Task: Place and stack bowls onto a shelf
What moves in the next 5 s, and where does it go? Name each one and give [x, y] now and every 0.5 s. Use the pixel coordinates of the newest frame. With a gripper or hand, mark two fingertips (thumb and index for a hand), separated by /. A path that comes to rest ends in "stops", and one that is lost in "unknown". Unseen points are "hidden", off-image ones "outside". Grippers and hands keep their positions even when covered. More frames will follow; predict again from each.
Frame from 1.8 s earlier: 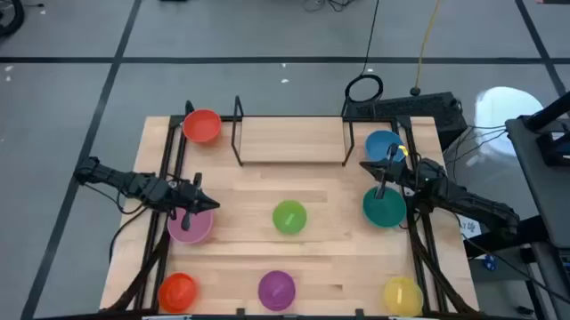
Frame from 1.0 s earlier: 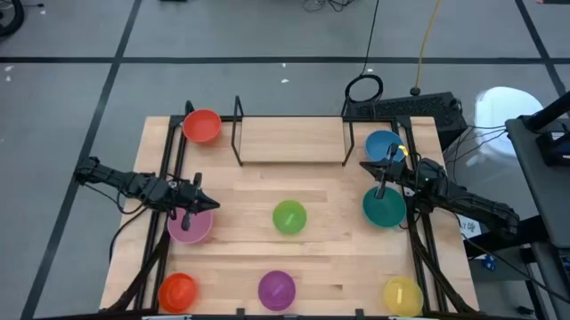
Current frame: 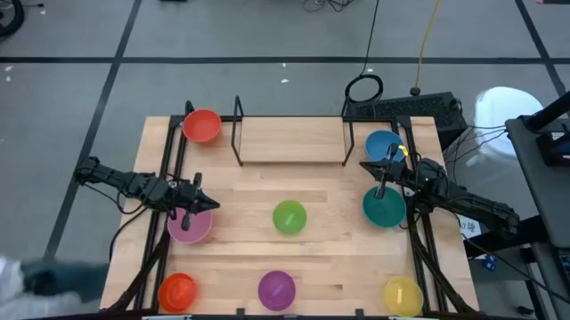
hand on the left: outside outside outside [149, 59]/[160, 78] [180, 48]/[191, 63] outside outside outside outside outside outside
robot's left gripper: [220, 207]/[220, 208] [220, 206]/[220, 208] [221, 204]/[221, 205] [209, 195]/[209, 196] [207, 184]/[207, 186] [206, 174]/[206, 176] [222, 181]/[222, 183] [238, 178]/[238, 179] [246, 196]/[246, 197] [267, 204]/[268, 210] [273, 223]/[271, 229]

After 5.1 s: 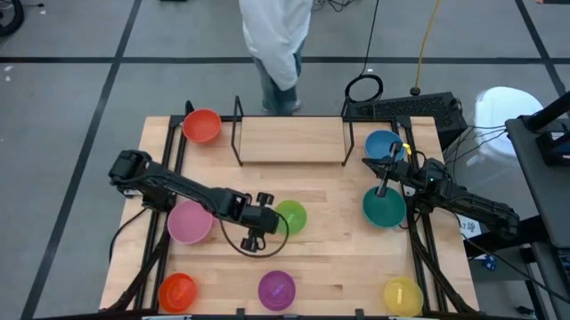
light green bowl: [289, 217] [289, 217] [290, 217] [290, 214] [289, 198] [301, 164] [312, 131] [316, 130] [318, 136] stops
hand on the left: outside outside outside outside outside outside outside outside [280, 65]/[276, 72] [274, 76]/[270, 83] [268, 88]/[264, 95]
robot's left gripper: [273, 224]/[271, 230] [277, 224]/[274, 229] [279, 226]/[276, 231] [282, 223]/[280, 227] [290, 216]/[290, 216] [307, 163]/[307, 163] [315, 141]/[315, 141] [320, 153]/[320, 153] [319, 148]/[319, 148] [319, 149]/[319, 151] [325, 141]/[326, 143]

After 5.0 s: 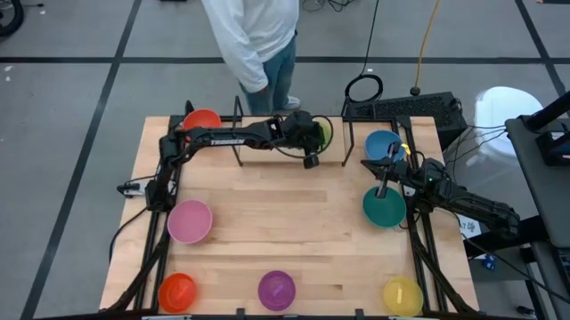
teal bowl: [384, 206] [384, 206] [384, 206] [384, 206] [384, 206] [384, 206] [385, 206] [385, 206] [384, 207] [371, 207] [346, 194]
hand on the left: [268, 88]/[264, 95] [259, 97]/[255, 103] [250, 105]/[246, 111] [249, 106]/[244, 113] [277, 94]/[270, 102] [303, 61]/[286, 79] [302, 65]/[289, 87] [294, 73]/[284, 94] [269, 62]/[272, 83] [271, 77]/[274, 99] [270, 77]/[268, 100]
robot's left gripper: [325, 141]/[326, 143] [305, 146]/[305, 148] [268, 153]/[268, 156] [238, 153]/[239, 156] [226, 146]/[227, 149] [225, 150]/[225, 152] stops
robot's right gripper: [361, 161]/[361, 161] [365, 158]/[365, 158] [373, 144]/[374, 144] [385, 148]/[387, 143] [391, 167]/[392, 162] [379, 182]/[379, 178] [375, 191]/[374, 187] [371, 191]/[370, 186] [371, 192]/[370, 188] [363, 189]/[363, 189] [338, 170]/[338, 170]

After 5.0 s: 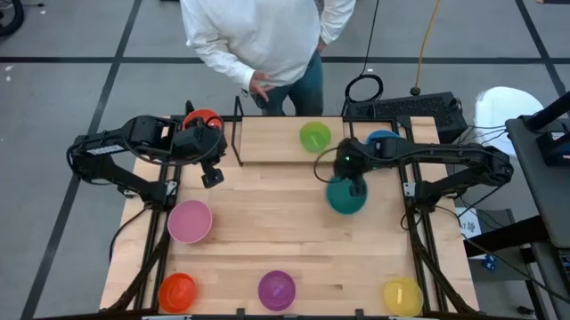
teal bowl: [346, 194] [318, 176] [291, 159] [276, 146] [278, 143] [280, 145] [281, 146] [280, 146] [277, 144] [271, 139] [273, 140]
hand on the left: [270, 77]/[268, 100] [296, 72]/[295, 93] [321, 66]/[322, 86] [332, 63]/[333, 82] [318, 64]/[317, 84] [280, 68]/[274, 86] [245, 39]/[225, 34] [229, 36]/[203, 35] [230, 58]/[214, 83] [295, 28]/[296, 53] [287, 59]/[283, 67]
hand on the right: [320, 43]/[318, 52] [329, 49]/[327, 58] [338, 56]/[335, 64] [341, 61]/[338, 69] [337, 67]/[332, 75] [381, 68]/[387, 76] [343, 18]/[349, 29] [329, 5]/[336, 19] [291, 17]/[293, 37] [304, 23]/[299, 38] [343, 42]/[349, 52]
operator's hand: outside outside outside outside [311, 316]/[322, 309] [311, 317]/[322, 311] [309, 316]/[321, 310] [308, 315]/[320, 308] [306, 315]/[318, 307] [302, 315]/[312, 307] [297, 318]/[303, 315]
robot's right gripper: [338, 170]/[338, 170] [295, 140]/[295, 140] [276, 132]/[276, 132] [276, 123]/[276, 123] [277, 123]/[277, 123] [279, 125]/[279, 125] [279, 127]/[279, 127] [279, 126]/[279, 126] [277, 126]/[277, 123] [274, 124]/[274, 119] [277, 129]/[276, 124]

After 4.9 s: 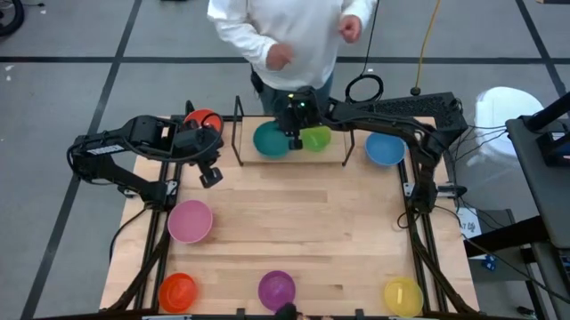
pink bowl: [190, 221] [190, 221] [190, 221] [190, 221] [190, 221] [190, 221] [190, 221] [190, 220] [190, 220] [191, 216] [219, 186]
hand on the left: [294, 53]/[290, 62] [258, 80]/[253, 87] [254, 98]/[249, 105] [254, 103]/[250, 113] [240, 88]/[236, 100] [202, 75]/[195, 82] [169, 62]/[164, 69] [137, 50]/[133, 57] [139, 47]/[134, 54] outside outside
hand on the right: [340, 29]/[347, 39] [354, 94]/[357, 101] [337, 86]/[343, 95] [317, 73]/[324, 82] [297, 52]/[303, 61] [279, 44]/[285, 53] [248, 51]/[256, 60] [216, 59]/[226, 68] [227, 41]/[232, 48] [247, 31]/[252, 38] [254, 27]/[258, 34]
robot's left gripper: [218, 154]/[219, 156] [215, 167]/[216, 169] [210, 188]/[211, 191] [198, 199]/[200, 201] [210, 215]/[212, 216] [209, 215]/[212, 217] [202, 219]/[207, 221] [207, 232]/[211, 235] [209, 229]/[211, 231] [213, 224]/[214, 224] [236, 199]/[236, 199]
robot's right gripper: [275, 127]/[274, 122] [299, 125]/[298, 119] [319, 126]/[319, 120] [324, 125]/[324, 118] [324, 126]/[324, 119] [324, 126]/[324, 119] [324, 126]/[324, 119] [324, 126]/[324, 119] [324, 126]/[324, 119] [329, 121]/[328, 115] [342, 115]/[343, 108]

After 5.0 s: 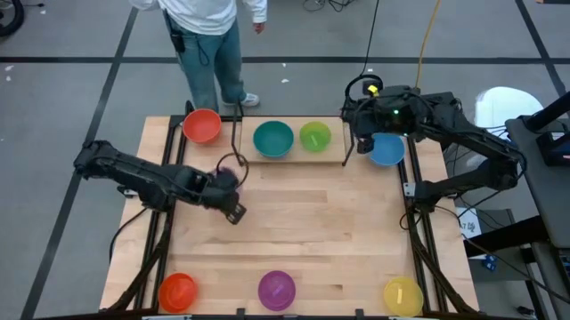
pink bowl: [219, 186] [234, 142] [264, 114] [268, 124] [270, 130] stops
hand on the right: [254, 27]/[258, 34] [248, 33]/[255, 39] [225, 36]/[233, 44] [209, 35]/[216, 43] [188, 34]/[195, 42] [164, 44]/[172, 51] [124, 76]/[131, 85] [117, 109]/[126, 115] [78, 187]/[85, 192] outside [32, 290]/[39, 298]
robot's left gripper: [236, 199]/[236, 199] [246, 157]/[246, 157] [271, 134]/[271, 134] [277, 143]/[277, 143] [277, 143]/[277, 143] [275, 144]/[276, 148] [270, 138]/[272, 143] [231, 124]/[235, 127] [211, 123]/[216, 125] [191, 133]/[196, 134] [189, 134]/[194, 133]
robot's right gripper: [342, 115]/[343, 108] [356, 111]/[358, 104] [364, 106]/[366, 99] [365, 108]/[367, 101] stops

